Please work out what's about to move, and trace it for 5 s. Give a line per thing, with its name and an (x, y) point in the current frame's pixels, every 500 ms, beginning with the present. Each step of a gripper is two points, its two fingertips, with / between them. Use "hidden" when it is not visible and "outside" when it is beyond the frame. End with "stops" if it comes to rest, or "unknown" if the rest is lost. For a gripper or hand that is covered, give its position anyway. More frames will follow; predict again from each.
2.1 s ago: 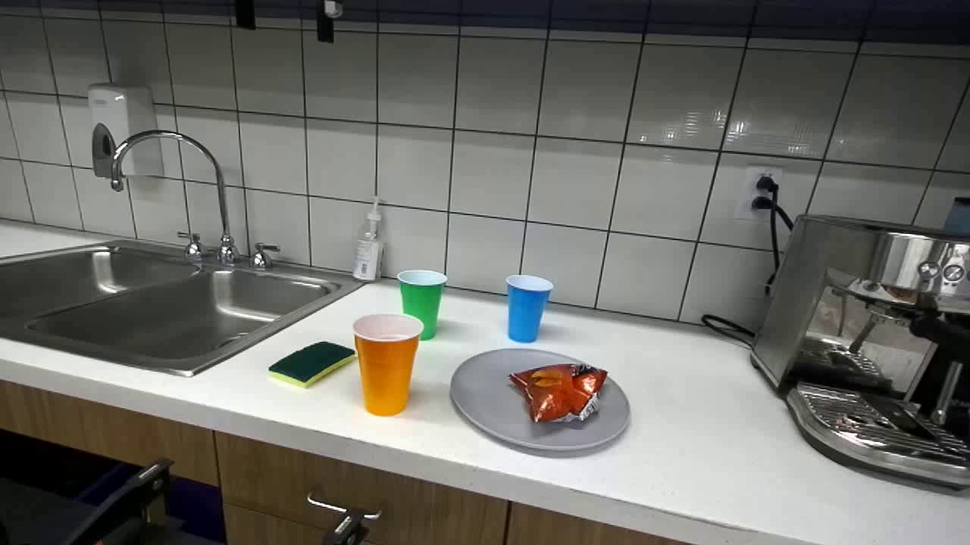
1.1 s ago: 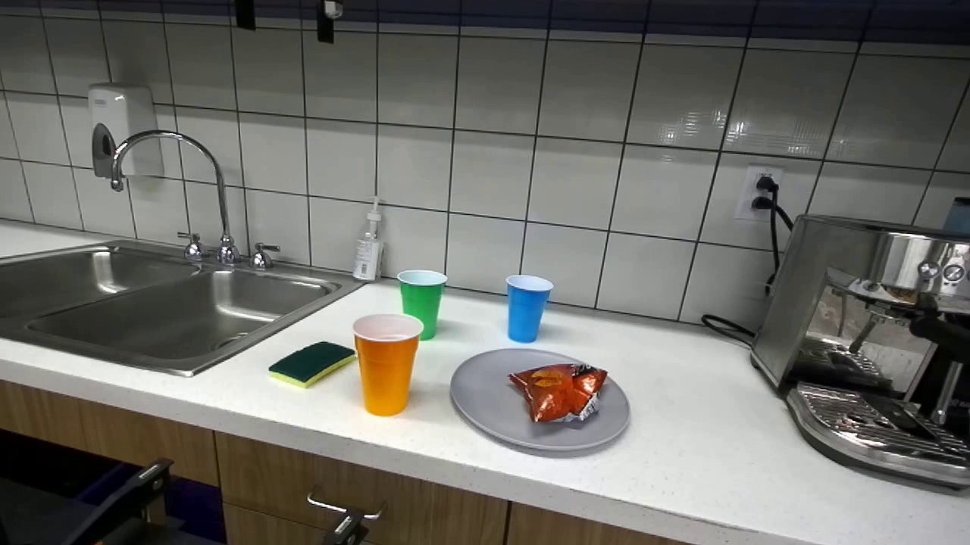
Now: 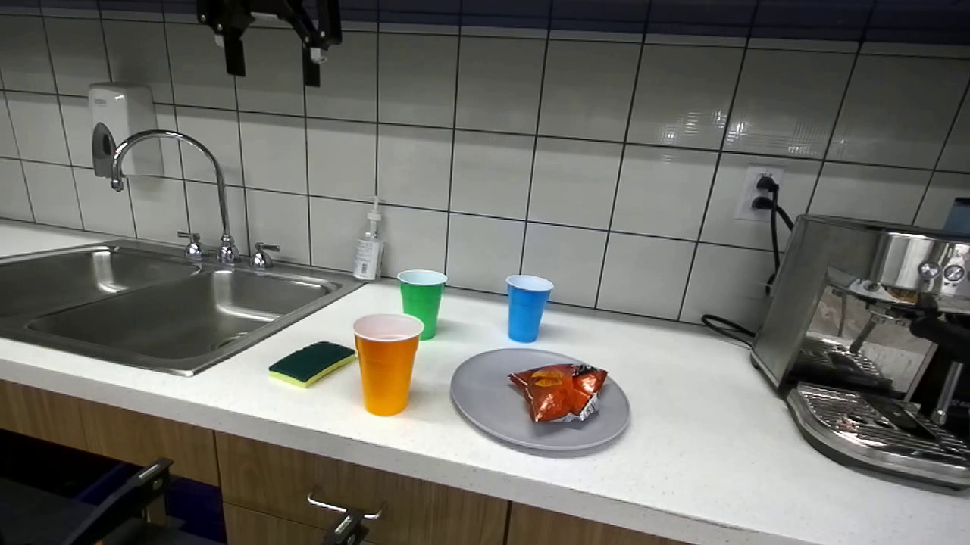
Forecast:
gripper: (313, 87)/(242, 77) (337, 119)/(266, 116) (386, 156)/(321, 152) (440, 202)/(380, 194) (472, 239)/(415, 228) (483, 257)/(426, 245) (485, 257)/(427, 245) (520, 260)/(463, 245) (558, 275)/(502, 256) (572, 305)/(519, 284) (588, 337)/(535, 314)

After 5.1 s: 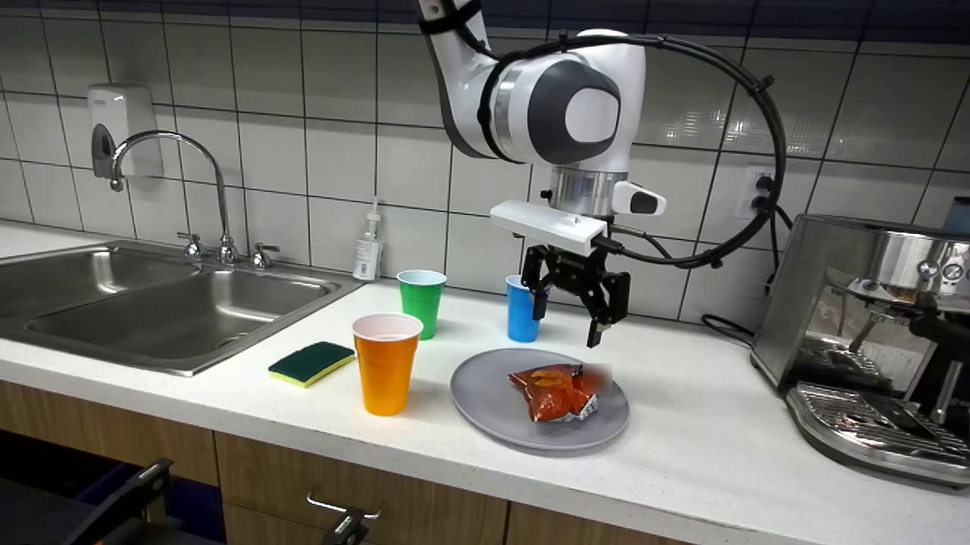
red chip bag: (559, 392) (559, 392) (559, 392) (559, 392) (557, 390) (556, 387) (582, 377) (626, 362) (678, 369) (710, 395) (722, 418)
gripper: (592, 345)/(539, 322) (592, 366)/(540, 342) (587, 375)/(536, 350) (586, 381)/(537, 356) (570, 380)/(550, 370) (557, 374)/(557, 374) (568, 356)/(568, 355) (613, 338)/(613, 338) (677, 352)/(676, 351) (706, 381)/(705, 380) (720, 404)/(718, 403)

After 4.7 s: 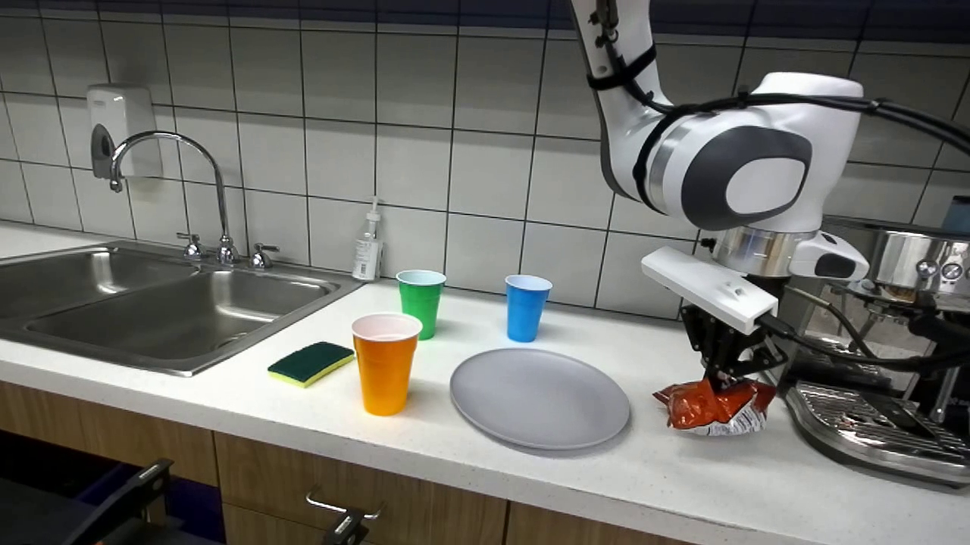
red chip bag: (717, 407) (726, 427) stops
gripper: (712, 391)/(711, 390) (727, 409)/(711, 397) (746, 358)/(693, 330) (704, 314)/(643, 287) (625, 302)/(564, 281) (559, 295)/(497, 278) (507, 295)/(442, 281) (481, 300)/(414, 288) (478, 302)/(411, 290) (463, 314)/(397, 301) (453, 331)/(389, 320)

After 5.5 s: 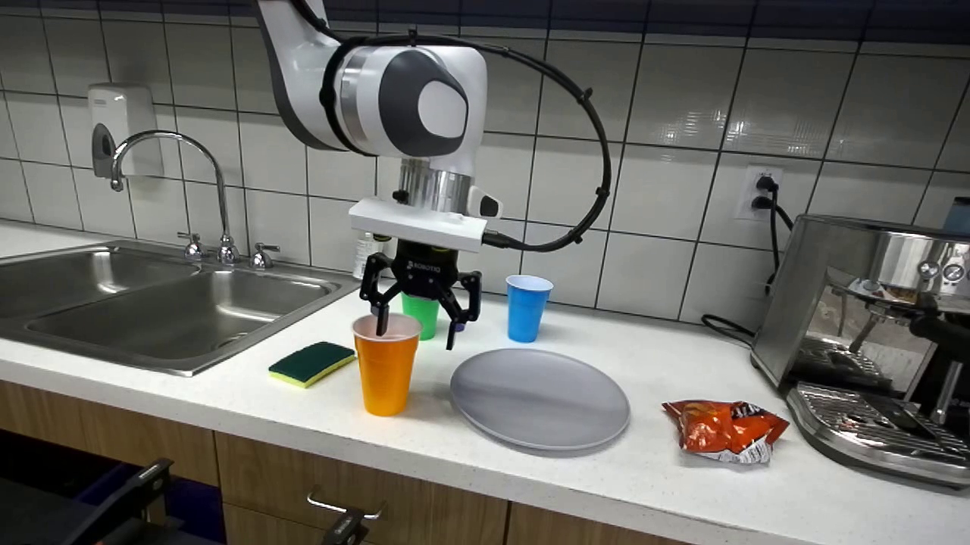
orange plastic cup: (386, 363) (386, 363) (383, 362) (383, 344) (402, 322) (450, 317) (502, 320) (543, 335) (566, 360) (571, 366) (575, 369)
gripper: (448, 346)/(383, 335) (428, 352)/(395, 347) (413, 351)/(410, 351) (412, 340)/(409, 340) (427, 315)/(424, 314) (477, 313)/(474, 312) (532, 317)/(529, 316) (573, 335)/(570, 333) (596, 365)/(593, 364) (608, 362)/(605, 360) (604, 368)/(601, 366)

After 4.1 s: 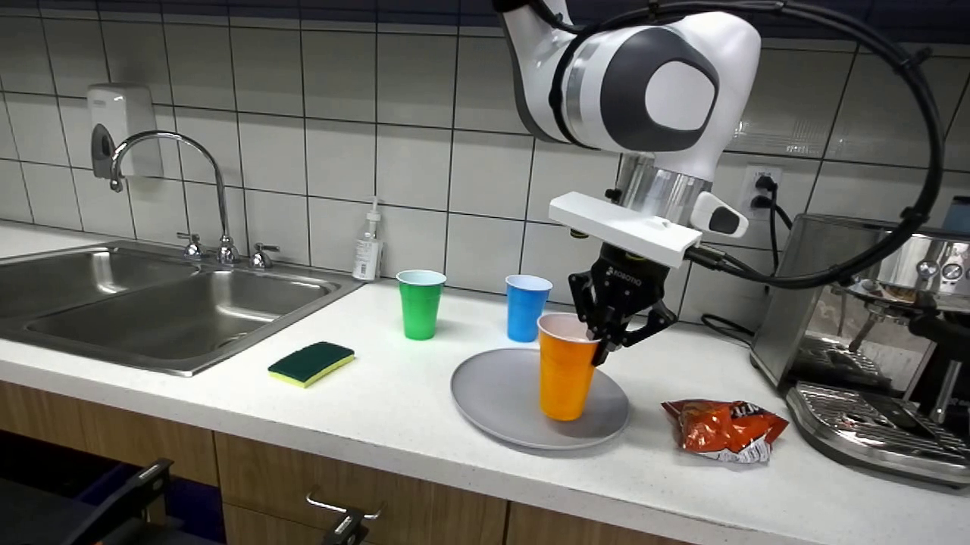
orange plastic cup: (568, 363) (572, 366) (576, 369) (577, 376) (577, 385) stops
gripper: (597, 367)/(594, 365) (608, 361)/(605, 360) (604, 369)/(601, 368) (604, 376)/(596, 372) (621, 377)/(578, 353) (638, 355)/(577, 325) (630, 326)/(572, 300) (628, 317)/(570, 293) (630, 317)/(573, 294) (621, 321)/(569, 299) (593, 318)/(548, 297)

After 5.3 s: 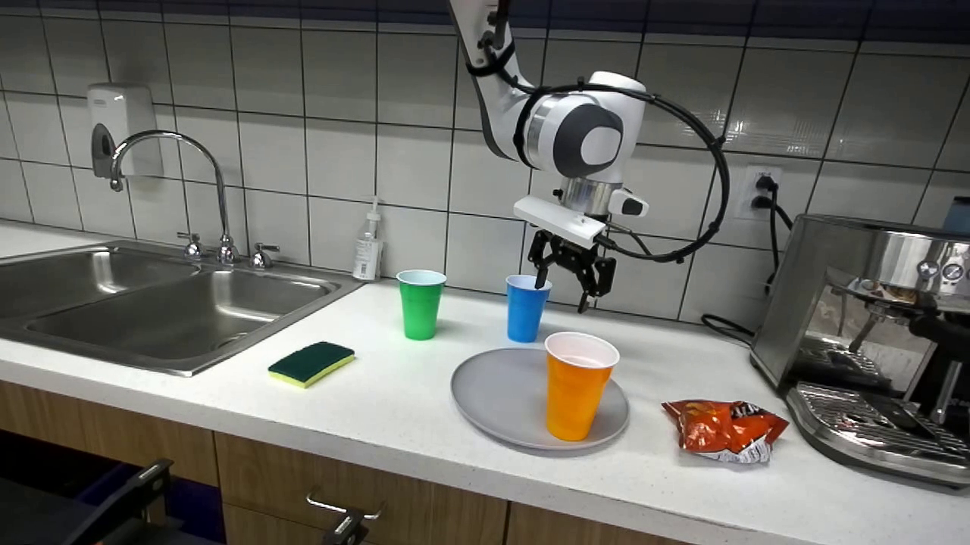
gripper: (582, 312)/(540, 292) (574, 303)/(535, 283) (576, 301)/(539, 282) (574, 305)/(538, 286) (575, 305)/(538, 286) (554, 328)/(519, 309) stops

